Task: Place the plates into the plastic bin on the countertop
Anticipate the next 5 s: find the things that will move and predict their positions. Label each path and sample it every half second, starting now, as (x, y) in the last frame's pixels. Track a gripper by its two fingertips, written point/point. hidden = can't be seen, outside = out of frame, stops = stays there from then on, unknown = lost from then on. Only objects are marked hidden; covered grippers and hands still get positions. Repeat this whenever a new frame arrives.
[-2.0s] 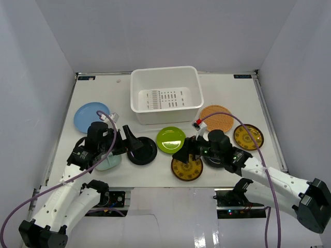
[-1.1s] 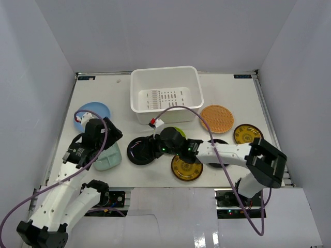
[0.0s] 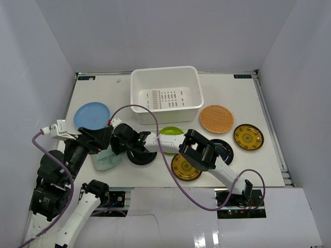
pale green rectangular plate: (105, 154) (104, 160) (121, 115) (152, 87) (160, 92) (160, 100) (161, 102) stops
blue plate: (92, 117) (92, 117) (92, 117) (92, 117) (92, 117) (92, 117) (92, 117) (97, 113) (101, 87) (155, 65) (171, 79)
robot's left gripper: (99, 129)/(112, 125) (98, 131)/(112, 127) (88, 116)/(103, 111) (104, 117)/(117, 108) (104, 135)/(114, 122) (94, 147)/(99, 132) (90, 138)/(94, 124) (92, 132)/(92, 132) (90, 106)/(90, 106) (139, 66)/(139, 66) (160, 88)/(160, 88)
robot's right gripper: (112, 149)/(119, 144) (112, 147)/(112, 147) (121, 121)/(121, 121) (176, 70)/(176, 70) (167, 86)/(167, 86) (162, 97)/(168, 93) (164, 94)/(175, 89) (229, 112)/(239, 116) (233, 120)/(239, 124) (231, 113)/(239, 118) (226, 115)/(232, 119)

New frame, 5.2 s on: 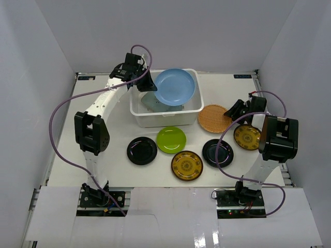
blue plate: (174, 87) (172, 92) (172, 99) stops
orange woven plate: (215, 118) (223, 108) (233, 96) (199, 77) (160, 86) (165, 99) (168, 101) stops
black plate: (142, 151) (142, 151) (142, 151) (142, 151) (142, 151) (142, 151) (142, 150) (142, 147) (146, 130) (152, 117) (159, 107)
lime green plate: (171, 139) (171, 139) (171, 139) (171, 139) (171, 139) (171, 139) (172, 139) (174, 139) (174, 138) (174, 135) (175, 130)
robot's left gripper: (156, 89)/(156, 89) (153, 97)/(153, 97) (149, 96)/(163, 94) (131, 61)/(147, 58) (112, 146)/(127, 137) (122, 166)/(133, 156) (130, 155)/(134, 152) (130, 152)/(130, 152) (132, 142)/(132, 142) (141, 92)/(141, 92) (150, 89)/(150, 89)
robot's right gripper: (225, 114)/(230, 117) (227, 114)/(227, 115) (249, 98)/(249, 98) (203, 58)/(204, 58) (170, 79)/(170, 79) (171, 89)/(176, 89) (178, 98)/(189, 97) (185, 136)/(195, 136) (187, 135)/(193, 136) (186, 138)/(187, 138) (191, 135)/(191, 135)

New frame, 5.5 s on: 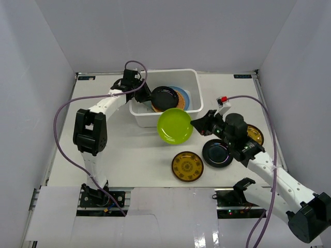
lime green plate: (175, 126) (171, 101) (168, 91) (167, 103) (167, 103) (167, 103) (167, 103) (167, 103) (167, 103) hidden hidden
yellow patterned plate: (187, 166) (187, 166) (187, 166) (187, 166) (187, 166) (183, 164) (184, 144) (174, 98) (165, 89) (166, 101) (169, 102)
yellow patterned plate: (248, 137) (248, 137) (248, 137) (248, 137) (248, 137) (248, 137) (246, 133) (237, 110) (201, 84) (172, 82) (163, 93)
robot's left gripper: (151, 99)/(154, 97) (141, 76)/(155, 70) (133, 122)/(143, 119) (151, 161)/(162, 157) (167, 163)/(178, 162) (174, 161)/(174, 161) (166, 150)/(166, 150) (161, 81)/(161, 81) (153, 93)/(153, 93) (144, 100)/(158, 96) (132, 94)/(147, 91)
robot's right gripper: (191, 121)/(191, 121) (192, 85)/(192, 85) (180, 90)/(180, 90) (179, 86)/(190, 87) (250, 127)/(256, 133) (256, 143)/(261, 154) (250, 145)/(250, 146) (253, 124)/(253, 124) (211, 84)/(211, 84) (192, 90)/(192, 90) (175, 95)/(175, 95)

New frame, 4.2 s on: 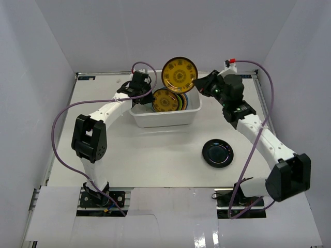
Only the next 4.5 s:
yellow patterned plate: (179, 75) (167, 86) (166, 97) (169, 101) stops
black plate: (218, 153) (218, 153) (218, 153) (218, 153) (218, 155) (214, 154) (183, 96) (166, 93) (167, 100) (169, 101)
robot's left gripper: (153, 100)/(153, 100) (137, 91)/(153, 86) (142, 131)/(154, 128) (181, 156)/(195, 158) (204, 152)/(212, 153) (199, 150)/(199, 150) (161, 83)/(161, 83) (150, 96)/(150, 96) (141, 91)/(156, 87) (117, 96)/(132, 98)
robot's right gripper: (195, 81)/(195, 81) (187, 89)/(187, 89) (174, 97)/(181, 99) (184, 84)/(194, 85) (214, 102)/(218, 103) (217, 109)/(224, 110) (225, 108)/(234, 109) (212, 117)/(221, 117) (205, 117)/(215, 117) (227, 106)/(244, 107)

